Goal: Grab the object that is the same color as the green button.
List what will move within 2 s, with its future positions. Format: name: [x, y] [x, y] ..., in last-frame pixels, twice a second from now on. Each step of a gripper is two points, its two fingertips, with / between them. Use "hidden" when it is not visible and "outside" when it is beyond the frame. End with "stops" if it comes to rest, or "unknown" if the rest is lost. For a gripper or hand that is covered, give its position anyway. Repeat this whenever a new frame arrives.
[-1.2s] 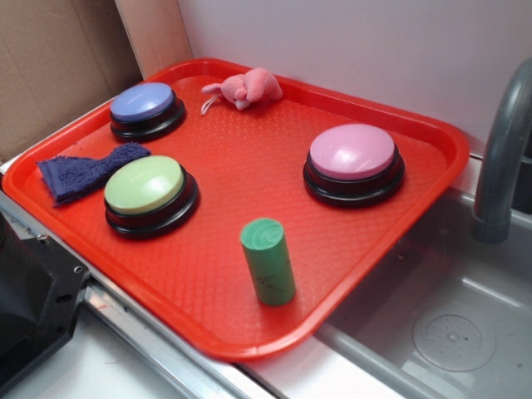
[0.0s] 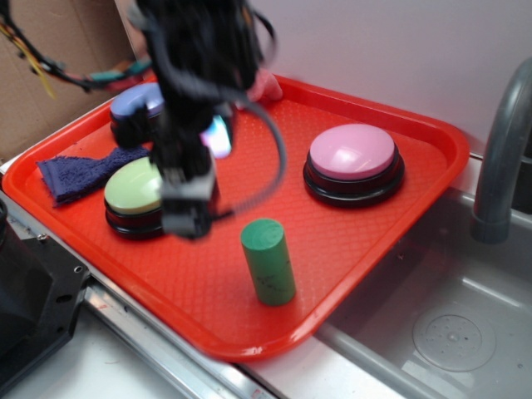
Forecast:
green cylinder: [269, 262] [269, 263] [269, 264] [210, 198] [115, 90]
robot's right gripper: [222, 151]/[208, 213] [287, 235]/[252, 300] [298, 265]/[277, 325] [261, 238]/[247, 285] [133, 89]/[145, 120]

